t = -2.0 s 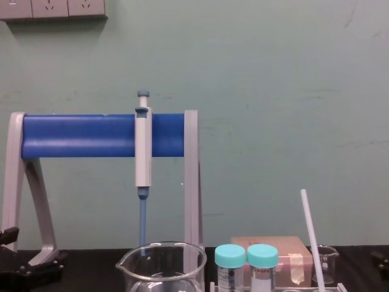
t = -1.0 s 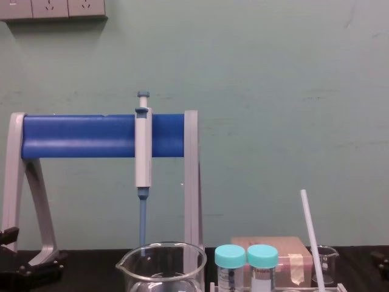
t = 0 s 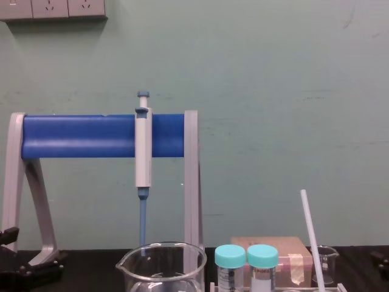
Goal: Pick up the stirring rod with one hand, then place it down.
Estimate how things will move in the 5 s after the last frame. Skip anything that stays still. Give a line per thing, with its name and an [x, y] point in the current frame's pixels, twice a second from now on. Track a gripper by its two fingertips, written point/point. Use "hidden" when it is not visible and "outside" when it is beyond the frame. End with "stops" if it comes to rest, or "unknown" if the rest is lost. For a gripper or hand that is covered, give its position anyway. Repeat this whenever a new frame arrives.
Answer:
white stirring rod: [318, 275] [318, 275] [318, 275] [318, 275] [318, 275] [318, 275] [318, 275] [318, 275] [318, 273] [318, 263] [314, 254]
right black gripper: [373, 259]/[388, 254] [355, 237]/[382, 233] [337, 216]/[375, 211] [302, 221]/[340, 214] [281, 223]/[318, 216] [280, 223]/[317, 216] [282, 222]/[315, 215] [290, 220]/[308, 217] [299, 220]/[306, 218] [298, 209]/[306, 207] [295, 200]/[303, 198]

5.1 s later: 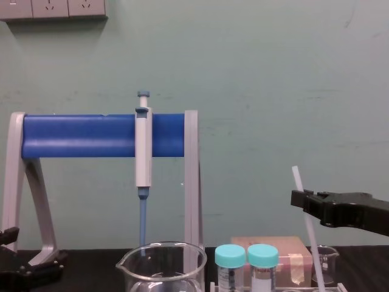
white stirring rod: [313, 252] [308, 237] [318, 167] [336, 136] [342, 134] [343, 137] [343, 138] [342, 137] [341, 138] [339, 140] [337, 141]
right black gripper: [294, 198]/[303, 196] [290, 184]/[299, 182] [305, 116]/[314, 116] [325, 85]/[336, 85] [330, 83]/[341, 83] [331, 86]/[342, 86] [331, 86]/[342, 86] [330, 85]/[341, 85] [329, 86]/[340, 86] [327, 87]/[338, 87] [325, 89]/[336, 89]

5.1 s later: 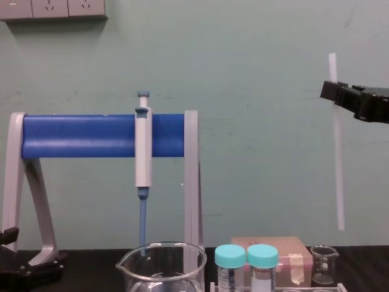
white stirring rod: [337, 142] [327, 165] [318, 188] [312, 210] [313, 229] [314, 243] [315, 257] [317, 262] [318, 265] [311, 267] [303, 271]
right black gripper: [325, 89]/[336, 89] [315, 112]/[325, 112] [304, 135]/[315, 134] [298, 156]/[308, 156] [297, 175]/[307, 174] [298, 190]/[307, 189] [298, 204]/[308, 203] [299, 209]/[308, 208] [299, 213]/[309, 212] [293, 213]/[310, 209] [289, 206]/[318, 200]

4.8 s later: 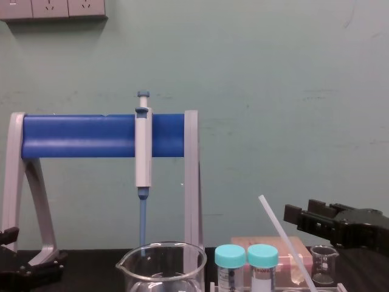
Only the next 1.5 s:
right black gripper: [287, 213]/[311, 207] [291, 196]/[327, 189] [318, 207]/[353, 201] [345, 217]/[379, 212]

